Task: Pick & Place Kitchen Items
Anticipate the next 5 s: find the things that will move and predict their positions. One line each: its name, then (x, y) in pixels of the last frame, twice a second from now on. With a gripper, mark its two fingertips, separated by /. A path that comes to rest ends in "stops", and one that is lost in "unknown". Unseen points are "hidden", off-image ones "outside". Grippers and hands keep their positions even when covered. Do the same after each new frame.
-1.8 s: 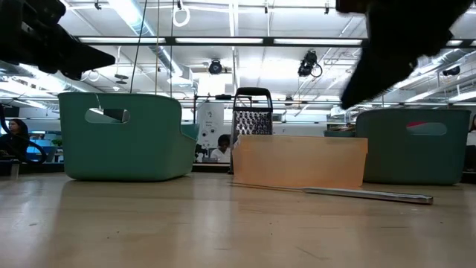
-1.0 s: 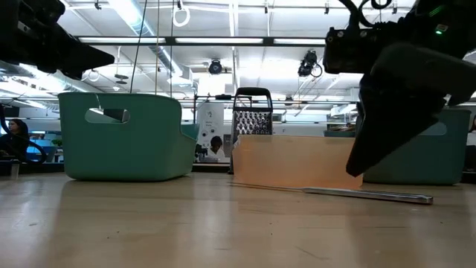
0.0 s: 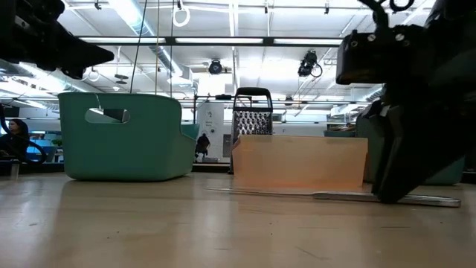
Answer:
silver table knife: (334, 196) (333, 200) (332, 202) (331, 202) (331, 202) (329, 202) (324, 201) (323, 201) (322, 201) (320, 200) (320, 194)
robot's left gripper: (107, 61)/(107, 61) (103, 41)/(102, 40) (132, 49)/(131, 48) (204, 139)/(204, 139) (191, 187)/(191, 187) (195, 207)/(195, 207) (181, 221)/(181, 221) (180, 223)/(180, 223) (181, 223)/(181, 223) (182, 222)/(182, 222) (194, 210)/(193, 211)
robot's right gripper: (401, 218)/(393, 213) (418, 221)/(404, 215) (404, 216)/(391, 210) (403, 215)/(390, 210) (401, 214)/(389, 209) (399, 212)/(387, 206) (395, 202)/(380, 196) outside/(428, 185) outside/(429, 219) (454, 241)/(436, 234) (454, 225)/(436, 219)

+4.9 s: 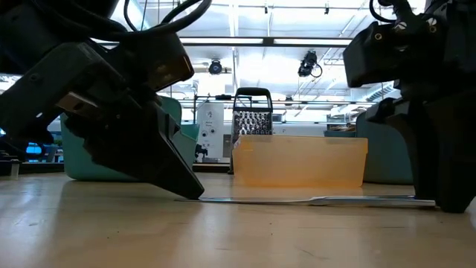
silver table knife: (319, 200) (324, 169) (329, 138) (325, 101) (323, 41) (347, 0) (373, 3) (361, 16) (317, 63) (306, 97) hidden
robot's left gripper: (186, 218)/(185, 219) (192, 183)/(190, 184) (165, 82)/(165, 82) outside (118, 56)/(118, 56) (117, 54)/(116, 53) stops
robot's right gripper: (460, 239)/(442, 232) (446, 213)/(429, 208) (411, 157)/(399, 156) (399, 132)/(388, 133) (347, 44)/(344, 50) outside (383, 16)/(380, 23) (378, 27)/(376, 34) (351, 80)/(353, 84) (319, 129)/(324, 131) (315, 169)/(320, 170)

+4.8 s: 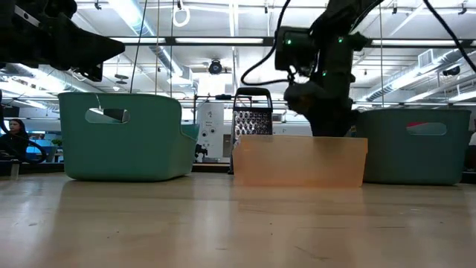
robot's left gripper: (118, 51)/(117, 50) (118, 51)/(117, 50) (119, 56)/(118, 55) (108, 52)/(108, 52) (115, 61)/(115, 61) (113, 60)/(113, 60) (117, 63)/(116, 62) stops
robot's right gripper: (317, 157)/(322, 158) (308, 171)/(319, 174) (274, 56)/(275, 62) outside (375, 22)/(374, 22) (371, 56)/(371, 56) (373, 46)/(372, 48) stops

